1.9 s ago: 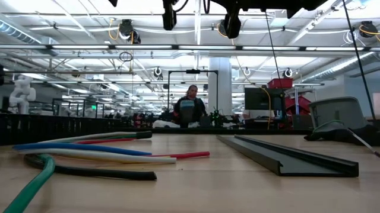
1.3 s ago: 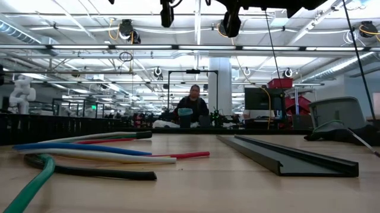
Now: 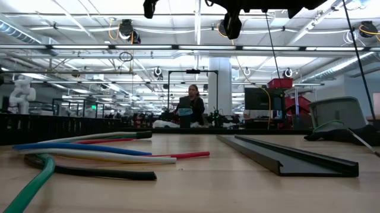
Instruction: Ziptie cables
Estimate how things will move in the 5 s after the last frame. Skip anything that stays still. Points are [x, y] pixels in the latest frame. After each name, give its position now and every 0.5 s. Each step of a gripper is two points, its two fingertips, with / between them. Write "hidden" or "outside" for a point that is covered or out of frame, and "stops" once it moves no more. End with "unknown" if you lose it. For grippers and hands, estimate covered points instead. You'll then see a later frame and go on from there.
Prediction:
black zip tie: [209, 2] [208, 1] [207, 2] [205, 4] [204, 5] [204, 6] [202, 7] [200, 8] [201, 11] [201, 14] [201, 14]
robot's right gripper: outside outside outside outside [198, 4]/[198, 4] [199, 6]/[199, 6] [201, 19]/[201, 19] [202, 24]/[202, 24] [204, 29]/[204, 29] [206, 34]/[206, 34] [206, 35]/[206, 35]

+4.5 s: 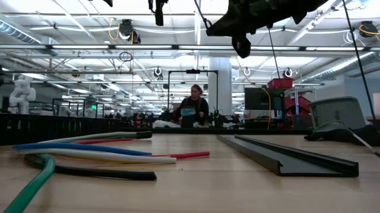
black zip tie: [201, 14] [201, 14] [202, 16] [202, 19] [208, 49] [205, 86] [188, 121] [182, 135] stops
robot's left gripper: outside outside outside outside outside outside [137, 23]/[140, 12] [121, 102]/[129, 98] [115, 129]/[124, 129] [123, 109]/[131, 106] [102, 123]/[116, 123]
robot's right gripper: [206, 34]/[206, 34] [206, 35]/[206, 35] [209, 40]/[209, 40] [208, 40]/[208, 40] [227, 73]/[227, 73] [213, 98]/[213, 98] [198, 83]/[201, 87] [203, 53]/[209, 63] [217, 49]/[223, 57] stops

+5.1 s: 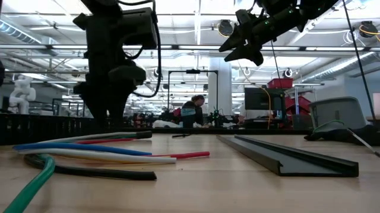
multicolored cable bundle: [90, 156] [90, 156] [91, 157] [93, 143] [95, 131] [95, 126] [95, 123] [95, 123] [95, 123] [94, 123] [99, 120]
black zip tie: [182, 135] [182, 135] [182, 135] [182, 135] [182, 135] [182, 135] [182, 135] [182, 135] [182, 135] [182, 135] [191, 121]
robot's left gripper: [104, 126]/[119, 125] [95, 147]/[112, 149] [94, 158]/[96, 158] [110, 141]/[110, 141] [130, 105]/[130, 105] [131, 98]/[131, 98] [128, 97]/[128, 97] [129, 97]/[128, 97] [127, 97]/[127, 98] stops
robot's right gripper: [218, 51]/[224, 60] [218, 51]/[224, 60] [218, 51]/[224, 60] [227, 43]/[231, 52] [228, 70]/[234, 79] [190, 100]/[199, 107] [187, 120]/[194, 122] [190, 123]/[200, 124] [183, 129]/[193, 132] [177, 135]/[187, 138] [189, 139]/[190, 140]

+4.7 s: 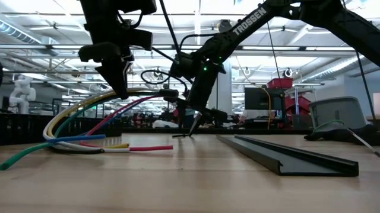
multicolored cable bundle: [93, 124] [103, 118] [113, 111] [123, 107] [129, 108] [131, 108] [137, 105] [148, 99] [153, 97] stops
black zip tie: [182, 135] [197, 111] [212, 86] [220, 61] [203, 42] [197, 42] [197, 42] [194, 38] [192, 37] [192, 40] [199, 57]
robot's left gripper: [124, 98]/[124, 98] [125, 98]/[125, 98] [128, 97]/[128, 97] [149, 70]/[149, 71] [154, 75]/[154, 75] [153, 75]/[153, 75] [159, 68]/[159, 68] [168, 58]/[168, 58] [173, 54]/[173, 54] stops
robot's right gripper: [179, 136]/[189, 139] [190, 140]/[190, 140] [195, 109]/[195, 109] [216, 59]/[216, 59] [201, 42]/[201, 42] [200, 49]/[200, 49] [197, 46]/[197, 46] [194, 41]/[194, 41] [193, 41]/[193, 41] [188, 35]/[192, 40] [187, 34]/[192, 41]

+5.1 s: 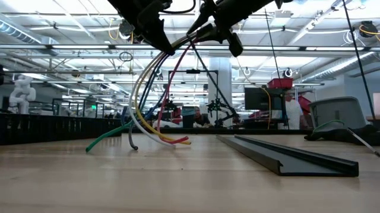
multicolored cable bundle: [154, 96] [152, 98] [151, 99] [151, 99] [151, 99] [151, 100] [151, 104] [162, 113] [180, 123] [176, 135] [176, 137]
black zip tie: [201, 62] [190, 60] [184, 64] [184, 69] [185, 69] [185, 70] [183, 77] [194, 90] [222, 108] [235, 126] [235, 131]
robot's left gripper: [172, 55]/[172, 55] [170, 57]/[170, 57] [167, 59]/[167, 59] [166, 60]/[166, 60] [166, 60]/[166, 60] [166, 60]/[166, 60] [165, 61]/[165, 61] [176, 68]/[176, 68] [213, 108]/[213, 108] [214, 149]/[214, 148] [212, 148]/[219, 144]
robot's right gripper: [187, 34]/[192, 40] [207, 27]/[212, 33] [197, 25]/[202, 33] [202, 37]/[206, 44] [207, 43]/[213, 50] [203, 34]/[207, 42] [212, 25]/[216, 33] [218, 27]/[223, 35] [249, 12]/[253, 20] [260, 33]/[265, 40] [276, 46]/[282, 51]

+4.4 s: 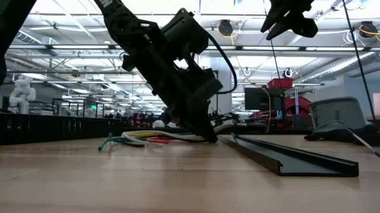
multicolored cable bundle: [176, 134] [176, 136] [176, 138] [174, 139] [167, 139] [160, 138] [160, 138] [160, 138] [160, 138] [160, 138] [157, 138]
black zip tie: [235, 125] [235, 130] [234, 135] [232, 138] [223, 137] [214, 135] [213, 135] [213, 135] [213, 136] [214, 136] [209, 136]
black plastic channel: [284, 156] [279, 156] [275, 157] [264, 157] [235, 156] [207, 155] [207, 155] [207, 155] [207, 155] [207, 155] [191, 154]
robot's left gripper: [213, 143]/[214, 143] [213, 149]/[219, 146] [208, 140]/[215, 130] [199, 144]/[199, 143] [168, 128]/[168, 128] [148, 110]/[148, 110] [143, 114]/[143, 114] [130, 122]/[130, 122] stops
robot's right gripper: [261, 33]/[266, 39] [268, 38]/[273, 44] [264, 74]/[270, 78] [256, 88]/[262, 91] [253, 65]/[259, 70] [254, 99]/[261, 101] [228, 107]/[236, 113] [215, 120]/[226, 127] [219, 130]/[230, 136] [224, 134]/[232, 137] [226, 135]/[233, 138]

